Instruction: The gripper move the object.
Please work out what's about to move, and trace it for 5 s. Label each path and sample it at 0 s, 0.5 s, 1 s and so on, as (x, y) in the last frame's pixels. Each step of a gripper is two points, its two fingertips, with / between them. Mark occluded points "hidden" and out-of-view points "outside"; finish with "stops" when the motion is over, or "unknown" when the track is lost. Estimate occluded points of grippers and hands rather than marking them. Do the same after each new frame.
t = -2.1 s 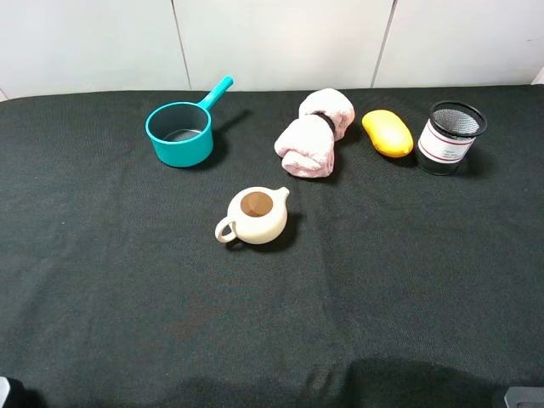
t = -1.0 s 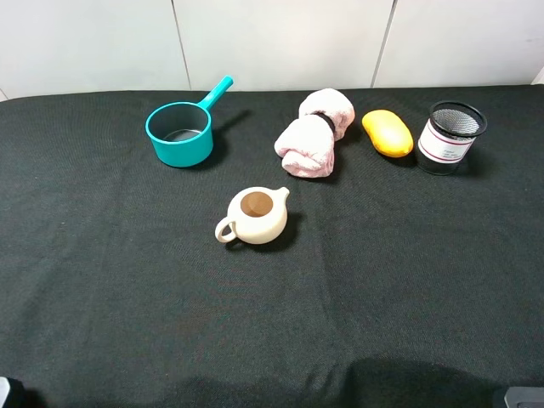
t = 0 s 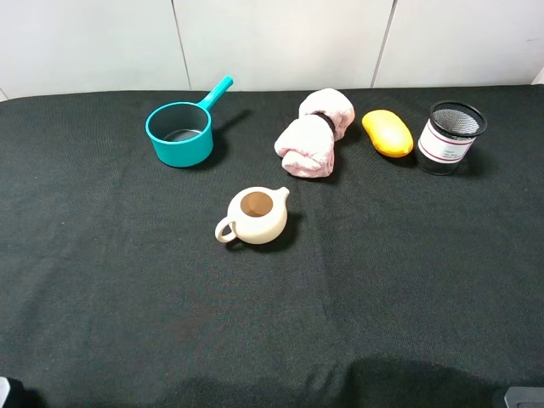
black robot gripper: outside outside outside outside (526, 120)/(542, 112) (503, 110)/(542, 102) (470, 115)/(525, 105) (412, 128)/(477, 115) (346, 156)/(412, 135) (287, 184)/(352, 156) (266, 197)/(331, 170)

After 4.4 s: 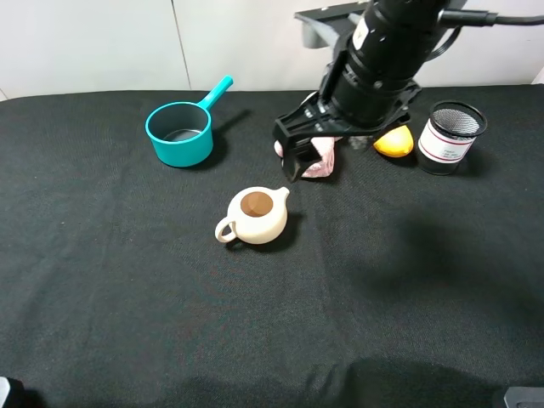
black robot gripper: (292, 182)/(356, 153) (270, 195)/(335, 167) (249, 208)/(315, 182) (229, 220)/(295, 196) (227, 223)/(289, 199) (240, 209)/(301, 187) (248, 212)/(307, 191) (255, 215)/(312, 196) (258, 220)/(314, 202) stops

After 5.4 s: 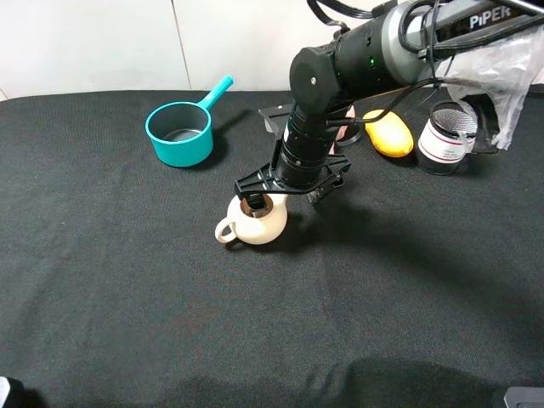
cream ceramic teapot: (254, 216) (254, 216) (254, 216) (254, 216) (256, 216) (258, 216) (259, 201) (257, 171) (254, 146) (251, 122) (248, 103)
black robot gripper: (258, 224)/(313, 205) (257, 222)/(310, 203) (257, 221)/(310, 201) (258, 220)/(309, 200) (265, 218)/(303, 203) (273, 216)/(297, 205) (276, 199)/(295, 192) (274, 166)/(296, 160) (271, 141)/(293, 135) (267, 116)/(290, 109) (264, 97)/(288, 90)

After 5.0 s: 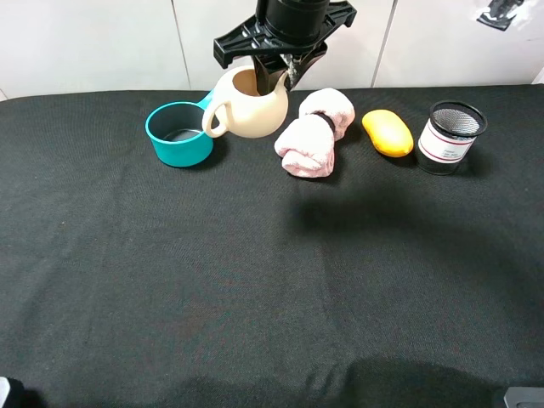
cream ceramic teapot: (248, 103) (237, 117) (198, 150) (200, 148) (201, 154) (182, 160) (176, 171) (179, 167) (187, 169) (192, 177) (193, 179)
black robot gripper: (264, 97)/(288, 90) (252, 110)/(277, 103) (214, 140)/(239, 127) (217, 140)/(241, 126) (217, 145)/(241, 132) (198, 151)/(219, 139) (191, 164)/(211, 152) (193, 161)/(212, 149) (200, 164)/(219, 153) (205, 172)/(223, 162) (205, 173)/(224, 164)

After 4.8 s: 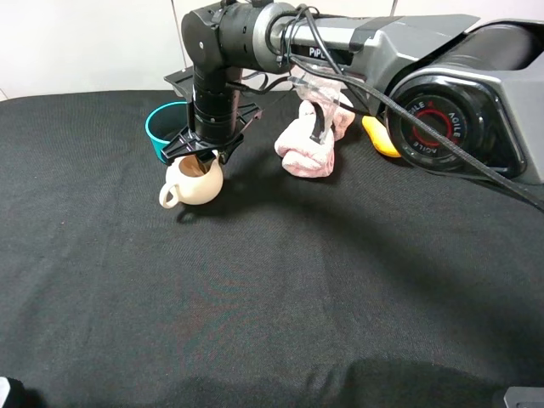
black robot gripper: (205, 173)/(224, 164) (205, 173)/(224, 164) (203, 174)/(226, 161) (198, 176)/(233, 156) (191, 170)/(238, 142) (185, 149)/(235, 120) (179, 128)/(232, 97) (174, 74)/(236, 43) outside (411, 4)/(476, 0) outside

